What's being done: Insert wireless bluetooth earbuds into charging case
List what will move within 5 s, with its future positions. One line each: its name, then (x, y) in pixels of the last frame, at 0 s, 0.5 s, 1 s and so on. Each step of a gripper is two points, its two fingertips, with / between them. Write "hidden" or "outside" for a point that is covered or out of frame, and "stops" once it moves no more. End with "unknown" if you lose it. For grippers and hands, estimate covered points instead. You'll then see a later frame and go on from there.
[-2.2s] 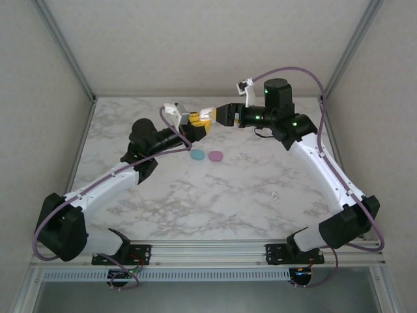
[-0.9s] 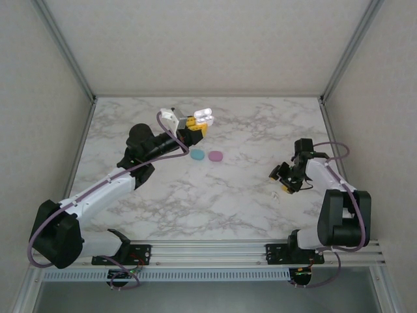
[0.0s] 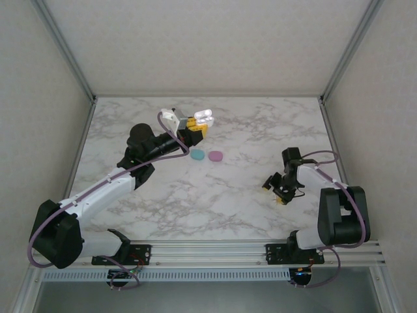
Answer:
white earbud: (276, 198) (273, 202) (270, 202) (259, 200) (253, 198) (249, 197) stops
robot's right gripper: (266, 190)/(276, 198) (264, 196)/(275, 204) (267, 199)/(274, 203) (256, 197)/(262, 199) (235, 189)/(242, 188) (243, 189)/(254, 193) (240, 192)/(250, 197) (240, 194)/(250, 198) (240, 191)/(249, 194) stops

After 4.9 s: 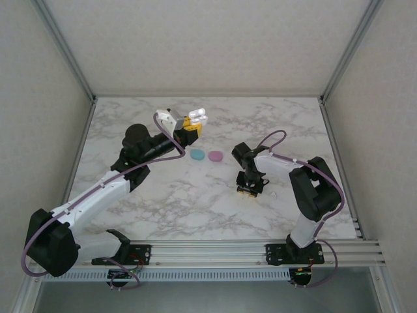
white charging case: (198, 117) (198, 117) (198, 117) (202, 121) (207, 122) (208, 122) (207, 121) (207, 121) stops
white earbud: (246, 196) (246, 196) hidden hidden hidden hidden hidden hidden hidden hidden (210, 119)
robot's left gripper: (198, 120)/(201, 123) (198, 120)/(201, 123) (198, 120)/(201, 123) (202, 124)/(205, 127) (208, 123)/(210, 127) (209, 124)/(212, 128) (209, 123)/(211, 126) (208, 122)/(211, 125) (208, 120)/(210, 124) stops
robot's right gripper: (242, 193)/(248, 195) (242, 193)/(248, 195) (242, 190)/(247, 191) (237, 138)/(242, 138) (223, 112)/(229, 110) (212, 113)/(218, 111) (209, 115)/(214, 112) (207, 117)/(212, 113) (203, 118)/(213, 112) (205, 114)/(218, 110) (266, 111)/(279, 113)

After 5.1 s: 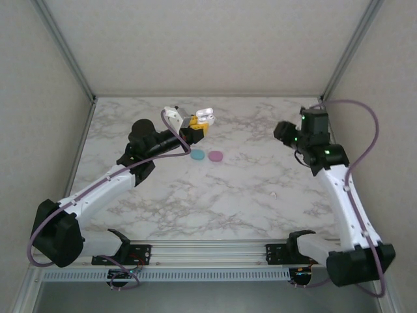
white earbud: (274, 194) (274, 194) (274, 194) (270, 197) (268, 200) (268, 200) (268, 199) (267, 198) (266, 197) (263, 194) (261, 191)
robot's right gripper: (278, 127)/(289, 132) (271, 182)/(280, 188) (268, 186)/(276, 192) (263, 188)/(271, 193) (258, 187)/(266, 192) (261, 190)/(271, 194) (261, 196)/(270, 200) (260, 198)/(270, 202) (258, 195)/(269, 197) (259, 200)/(269, 200) (261, 199)/(267, 200)

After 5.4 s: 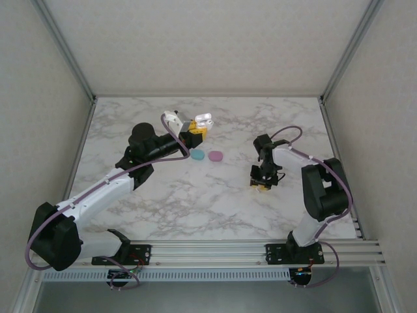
robot's left gripper: (204, 124)/(207, 128) (204, 124)/(206, 128) (204, 124)/(206, 128) (204, 125)/(206, 128) (204, 125)/(206, 128) (204, 124)/(206, 127) (206, 122)/(208, 126) (210, 122)/(212, 126) (212, 121)/(215, 124) stops
robot's right gripper: (254, 186)/(259, 188) (253, 183)/(261, 185) (252, 186)/(261, 186) (253, 186)/(261, 186) (254, 186)/(259, 186) (251, 156)/(256, 157) (244, 127)/(249, 128) (232, 115)/(236, 116) (216, 114)/(221, 115) (206, 112)/(211, 112) (205, 113)/(210, 113)

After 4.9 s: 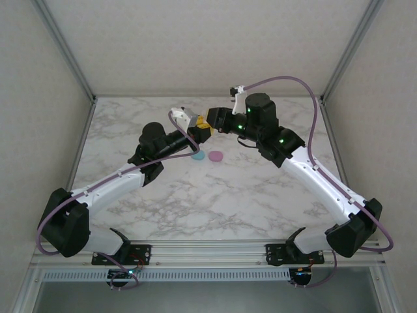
white charging case: (210, 119) hidden hidden hidden hidden (214, 128) (215, 130) (215, 132) (210, 134) (206, 161) (204, 173)
robot's left gripper: (212, 118)/(214, 122) (211, 117)/(214, 120) (211, 117)/(214, 120) (211, 117)/(214, 121) (210, 122)/(213, 126) (214, 130)/(216, 135) (214, 131)/(216, 135) (214, 130)/(216, 134) (210, 134)/(213, 136) (209, 161)/(212, 162) (208, 171)/(211, 172)
robot's right gripper: (206, 112)/(211, 112) (204, 112)/(209, 112) (204, 112)/(211, 112) (204, 110)/(212, 110) (221, 102)/(230, 103) (215, 109)/(225, 111) (213, 117)/(223, 119) (217, 121)/(228, 123) (246, 123)/(261, 127) (256, 128)/(270, 134) (255, 129)/(269, 135)

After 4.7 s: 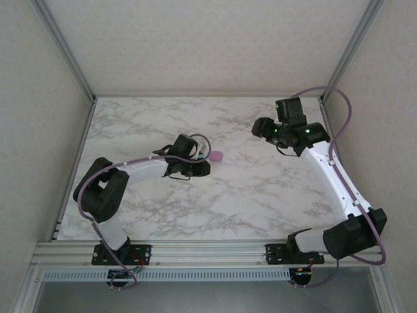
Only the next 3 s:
robot's left gripper: (208, 169)/(211, 170) (208, 172)/(211, 172) (201, 174)/(209, 173) (187, 165)/(206, 165) (137, 145)/(161, 145) (118, 150)/(142, 150) (123, 149)/(145, 149)
robot's right gripper: (256, 128)/(270, 134) (254, 130)/(268, 136) (255, 130)/(269, 136) (268, 129)/(292, 137) (279, 155)/(301, 157) (268, 154)/(290, 153) (271, 151)/(293, 152)

